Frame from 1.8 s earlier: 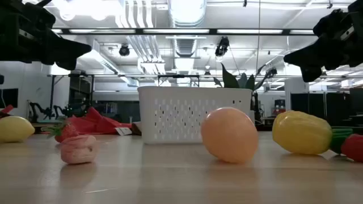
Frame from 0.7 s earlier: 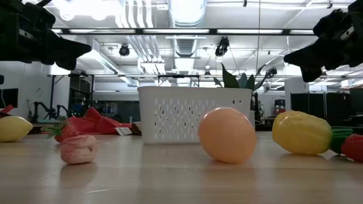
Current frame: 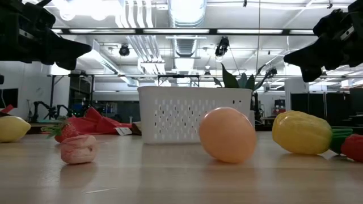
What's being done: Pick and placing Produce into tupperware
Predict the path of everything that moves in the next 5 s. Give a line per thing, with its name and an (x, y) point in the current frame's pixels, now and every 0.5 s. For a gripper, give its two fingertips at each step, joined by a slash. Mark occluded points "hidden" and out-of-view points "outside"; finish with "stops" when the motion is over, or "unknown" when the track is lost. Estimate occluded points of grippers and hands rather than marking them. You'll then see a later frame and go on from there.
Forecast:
robot's left gripper: (88, 52)/(88, 52) (88, 52)/(88, 52) (88, 52)/(88, 52) (88, 52)/(88, 52) (89, 45)/(89, 45) (91, 36)/(91, 36) (94, 38)/(93, 37) stops
robot's right gripper: (284, 60)/(284, 60) (284, 60)/(284, 60) (284, 60)/(284, 60) (284, 59)/(284, 59) (282, 31)/(282, 31) (296, 29)/(289, 39) (317, 83)/(312, 92) (323, 119)/(316, 119) (326, 146)/(318, 139) (320, 139)/(314, 134) (321, 139)/(319, 138)

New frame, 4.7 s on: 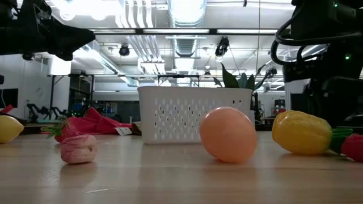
small pink toy produce: hidden hidden hidden hidden (270, 70) (253, 61) (236, 63) (215, 79) hidden hidden hidden
robot's left gripper: (94, 39)/(93, 37) (94, 39)/(93, 37) (94, 39)/(93, 37) (94, 39)/(93, 37) (94, 39)/(93, 37) (94, 39)/(93, 38) (95, 40)/(93, 38) (95, 40)/(93, 38) (95, 42)/(94, 40) (96, 45)/(95, 44) (97, 47)/(95, 45)
robot's right gripper: (319, 138)/(315, 135) (322, 140)/(319, 138) (323, 141)/(320, 139) (313, 126)/(311, 126) (259, 61)/(258, 63) (251, 59)/(250, 61) (229, 63)/(229, 64) (209, 80)/(210, 80) (201, 95)/(202, 94) (210, 96)/(210, 95) (212, 98)/(212, 97)

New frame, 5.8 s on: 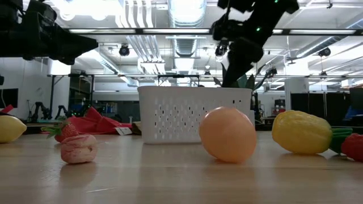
robot's right gripper: (223, 87)/(223, 86) (269, 57)/(270, 61) (315, 37)/(316, 45) outside outside outside outside outside outside outside outside

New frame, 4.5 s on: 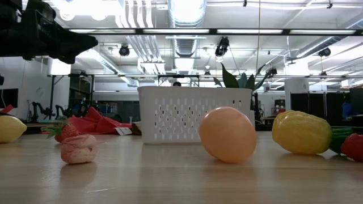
flat yellow toy produce slice: hidden hidden (361, 114) (313, 89) (278, 82) (247, 79) (221, 76) (213, 77) (212, 79) (212, 82) hidden
robot's right gripper: outside outside outside (302, 92)/(303, 92) (243, 72)/(244, 73) (224, 73)/(225, 74) (215, 78)/(216, 79) (208, 77)/(209, 78) (205, 78)/(206, 78) (205, 82)/(205, 83) (205, 96)/(206, 97)

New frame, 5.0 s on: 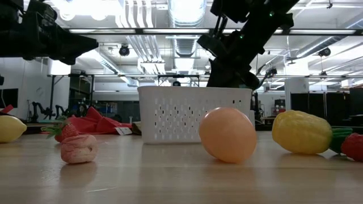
robot's right gripper: (205, 96)/(206, 97) (206, 97)/(207, 98) (208, 99)/(210, 100) (195, 76)/(203, 84) outside outside outside outside (312, 30)/(294, 46) (313, 68)/(293, 72) (311, 104)/(294, 99)

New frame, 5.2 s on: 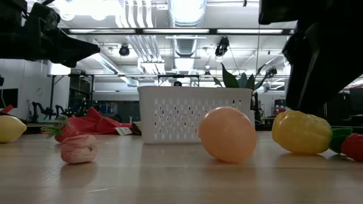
yellow toy bell pepper: (307, 133) (307, 133) (307, 133) (307, 133) (301, 120) (290, 100) (206, 54) (185, 67) (181, 78) hidden hidden
robot's right gripper: (301, 112)/(288, 107) (304, 131)/(287, 123) (303, 154)/(287, 145) (297, 151)/(286, 145) (297, 150)/(288, 145) (272, 114)/(265, 115) (190, 60)/(194, 66) (173, 74)/(179, 74) (171, 85)/(175, 87) (174, 101)/(179, 101) (183, 113)/(187, 111)

